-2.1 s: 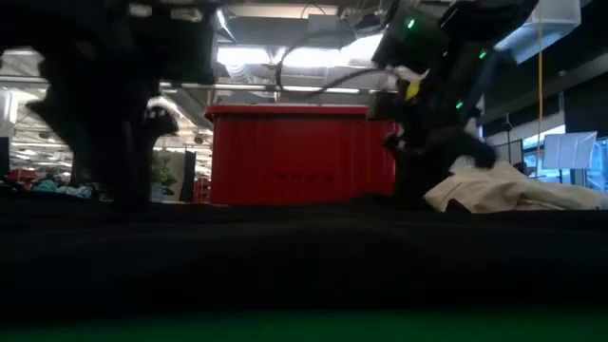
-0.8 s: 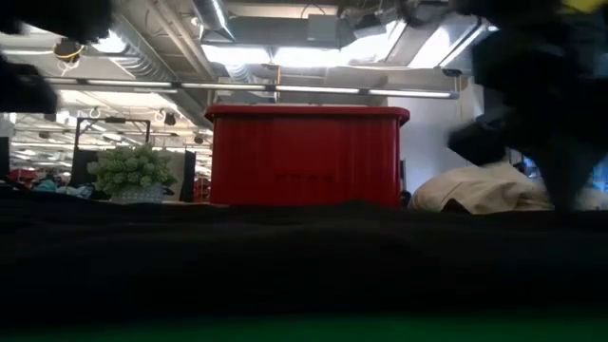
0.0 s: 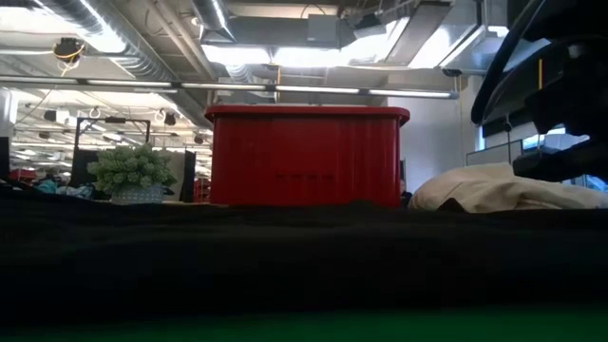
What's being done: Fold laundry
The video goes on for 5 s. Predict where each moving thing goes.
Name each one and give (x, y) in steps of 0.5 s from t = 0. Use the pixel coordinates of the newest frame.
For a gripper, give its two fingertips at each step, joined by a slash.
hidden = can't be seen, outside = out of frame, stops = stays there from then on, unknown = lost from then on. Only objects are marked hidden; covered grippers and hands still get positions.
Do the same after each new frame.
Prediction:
left gripper: outside outside outside outside outside outside outside (282, 166)/(287, 164) (318, 152)/(307, 150) (257, 194)/(253, 191) (190, 215)/(198, 210)
right gripper: outside outside (604, 217)/(594, 211) outside outside outside (497, 187)/(492, 184) (404, 182)/(399, 179) (373, 157)/(369, 154) (396, 189)/(392, 186) (404, 205)/(400, 202)

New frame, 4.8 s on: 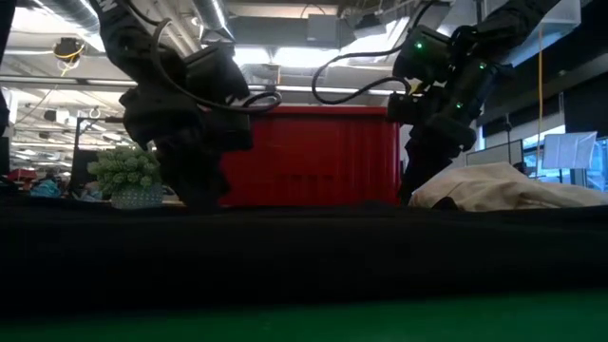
left gripper: (205, 215)/(213, 209) (167, 217)/(177, 211) (229, 210)/(230, 206) (291, 204)/(284, 201) (304, 205)/(295, 203) (305, 209)/(295, 206) (305, 211)/(295, 208) (305, 210)/(295, 208) (313, 198)/(302, 200) (326, 180)/(316, 187) (329, 179)/(320, 186)
right gripper: (405, 204)/(400, 200) (404, 207)/(399, 203) (400, 209)/(393, 205) (396, 211)/(388, 206) (391, 210)/(381, 205) (386, 209)/(375, 205) (382, 212)/(370, 207) (375, 210)/(366, 206) (363, 198)/(357, 195) (352, 187)/(346, 183) (346, 184)/(341, 181)

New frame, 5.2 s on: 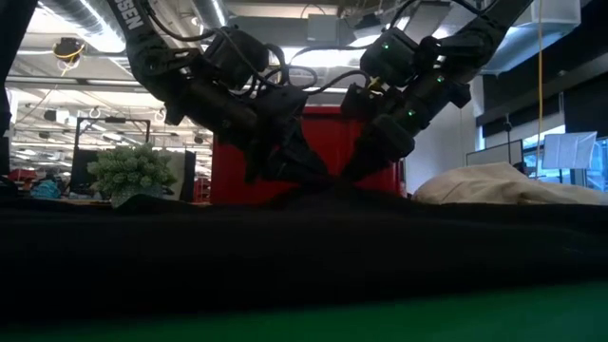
left gripper: (331, 179)/(322, 185) (332, 180)/(322, 186) (333, 182)/(326, 185) (346, 167)/(339, 170) (333, 175)/(327, 178) (337, 172)/(331, 176) (328, 171)/(320, 177) (312, 185)/(304, 190) (298, 199)/(289, 201) (286, 207)/(273, 206) (282, 209)/(268, 208)
right gripper: (344, 182)/(338, 180) (340, 181)/(334, 178) (344, 185)/(339, 181) (359, 171)/(353, 168) (348, 161)/(343, 156) (341, 174)/(335, 168) (342, 175)/(337, 170) (345, 170)/(341, 166) (350, 170)/(345, 166) (354, 174)/(349, 170) (365, 185)/(360, 181)

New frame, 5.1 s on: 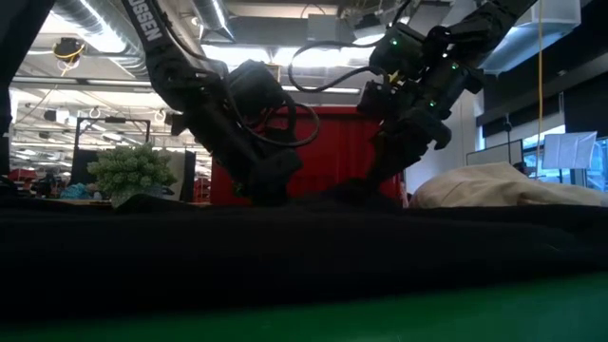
black garment: (290, 249) (288, 246) (287, 243) (286, 241) (288, 239) (288, 239) stops
left gripper: (281, 209)/(268, 208) (282, 194)/(271, 195) (282, 180)/(275, 183) (303, 141)/(295, 145) (319, 123)/(311, 131) (320, 130)/(312, 140) (322, 128)/(311, 143) (323, 114)/(304, 139) (330, 125)/(307, 148) (336, 133)/(311, 153) (334, 129)/(318, 142)
right gripper: (368, 187)/(363, 183) (361, 169)/(356, 165) (353, 151)/(349, 147) (349, 140)/(344, 136) (344, 134)/(339, 130) (344, 135)/(339, 131) (344, 135)/(340, 131) (341, 131)/(336, 127) (340, 131)/(335, 127) (338, 130)/(333, 125) (339, 124)/(332, 120)

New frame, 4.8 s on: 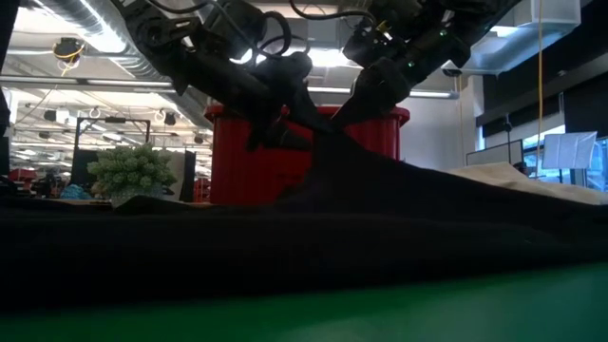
black garment: (294, 235) (289, 236) (286, 237) (287, 237) (287, 237) (288, 237) (288, 237) (300, 229) (297, 224) (274, 229) (250, 234)
left gripper: (335, 131)/(314, 148) (332, 126)/(323, 134) (312, 136)/(305, 141) (297, 139)/(289, 145) (294, 143)/(286, 149) (291, 146)/(282, 153) (290, 147)/(281, 154) (297, 125)/(288, 132) (297, 121)/(288, 127) (283, 150)/(275, 152) (270, 178)/(262, 177)
right gripper: (335, 126)/(331, 122) (343, 122)/(334, 118) (369, 143)/(356, 137) (389, 181)/(372, 174) (391, 190)/(374, 182) (394, 199)/(376, 191) (391, 198)/(379, 192) (389, 164)/(382, 159) (387, 148)/(381, 144) (381, 172)/(375, 168) (376, 196)/(370, 192)

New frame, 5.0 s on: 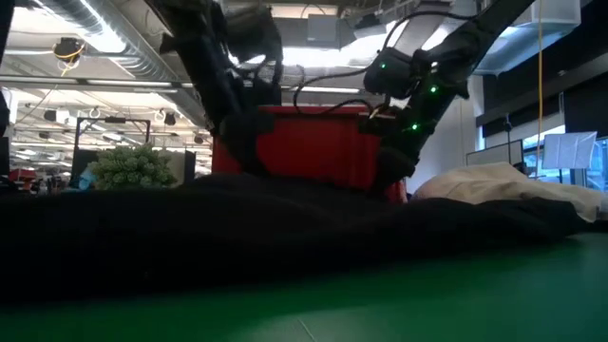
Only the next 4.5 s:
black garment: (249, 235) (241, 231) (237, 230) (237, 230) (245, 232) (263, 237) (269, 240) stops
left gripper: (269, 180)/(261, 179) (263, 188)/(257, 187) (272, 172)/(267, 171) (233, 164)/(228, 163) (140, 190)/(145, 187) (97, 213)/(109, 209) (105, 206)/(116, 203) (81, 192)/(103, 190) (30, 183)/(74, 180) (0, 178)/(57, 175)
right gripper: (375, 198)/(370, 194) (379, 198)/(373, 195) (387, 171)/(382, 168) (439, 158)/(433, 155) (523, 199)/(515, 195) (588, 222)/(578, 218) (606, 217)/(598, 212) (551, 211)/(544, 206) (460, 206)/(455, 201) (406, 202)/(401, 199)

